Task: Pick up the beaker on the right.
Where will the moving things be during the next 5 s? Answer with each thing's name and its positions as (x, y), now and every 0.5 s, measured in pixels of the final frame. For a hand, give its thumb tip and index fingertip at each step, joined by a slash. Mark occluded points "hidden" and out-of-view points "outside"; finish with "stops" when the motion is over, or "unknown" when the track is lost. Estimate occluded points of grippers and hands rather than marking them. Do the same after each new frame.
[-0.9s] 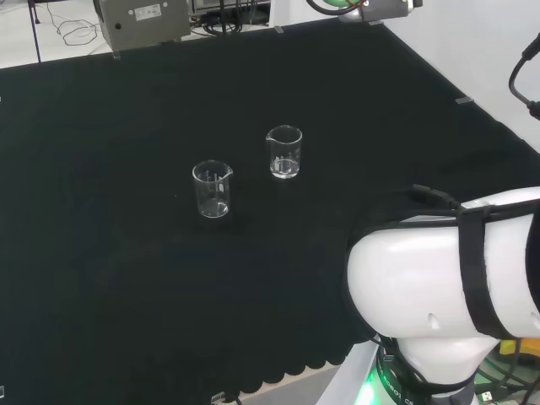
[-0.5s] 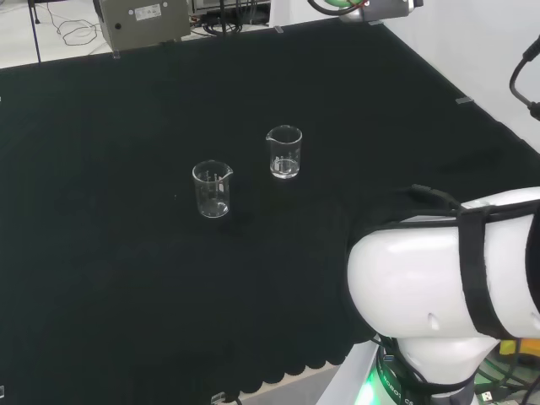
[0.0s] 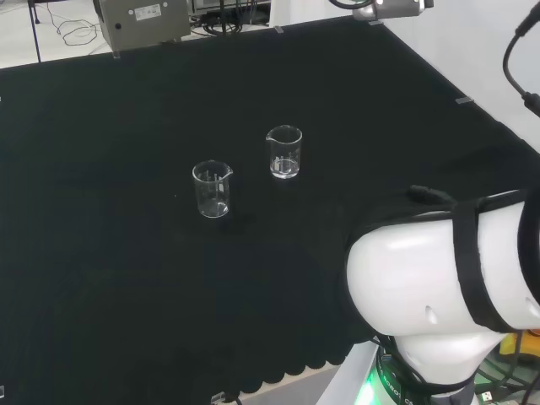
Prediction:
white and black robot hand: outside outside outside outside outside (322, 71)/(331, 31) (309, 113)/(311, 76) (305, 130)/(301, 93) (303, 146)/(294, 107) (301, 153)/(290, 115) (291, 156)/(284, 118)

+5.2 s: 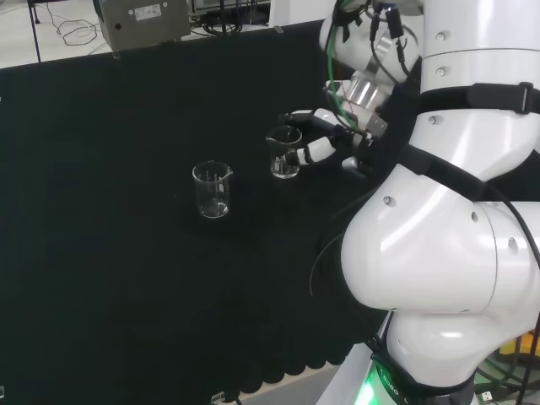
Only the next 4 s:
clear glass beaker with liquid: (284, 152) (284, 152) (284, 152) (284, 152) (284, 152) (285, 152) (288, 145) (294, 131) (301, 116)
white and black robot hand: (286, 158)/(281, 119) (282, 160)/(277, 122) (283, 157)/(280, 120) (280, 157)/(278, 121) (278, 158)/(276, 124) (277, 159)/(274, 130) (279, 154)/(278, 124) (283, 142)/(284, 110) (288, 130)/(290, 95)

